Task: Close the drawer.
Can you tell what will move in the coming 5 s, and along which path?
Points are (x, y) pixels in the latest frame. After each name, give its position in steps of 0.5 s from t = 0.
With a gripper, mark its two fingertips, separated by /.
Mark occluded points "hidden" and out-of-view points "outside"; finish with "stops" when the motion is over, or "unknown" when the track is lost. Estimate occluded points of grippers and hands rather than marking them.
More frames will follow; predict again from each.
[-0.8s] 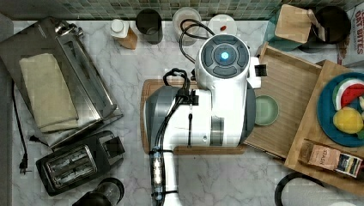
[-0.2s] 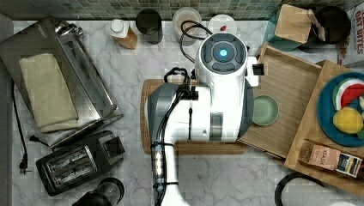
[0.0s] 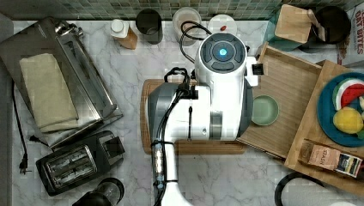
wooden drawer: (278, 102) (278, 102) (278, 102) (278, 102) (278, 102) (278, 102) (279, 103) (282, 104) (290, 108) (317, 118) hidden
small green bowl: (263, 110) (263, 110) (263, 110) (263, 110) (263, 110) (263, 110) (265, 111) (268, 112) (276, 115) hidden hidden
gripper: (215, 90)/(211, 87) (216, 83)/(211, 80) (219, 81)/(214, 79) (223, 73)/(218, 70) (223, 68)/(219, 65) (226, 77)/(222, 75) (230, 82)/(226, 80) (233, 83)/(229, 82) (242, 88)/(237, 87) (267, 98)/(263, 97) (286, 105)/(282, 104)

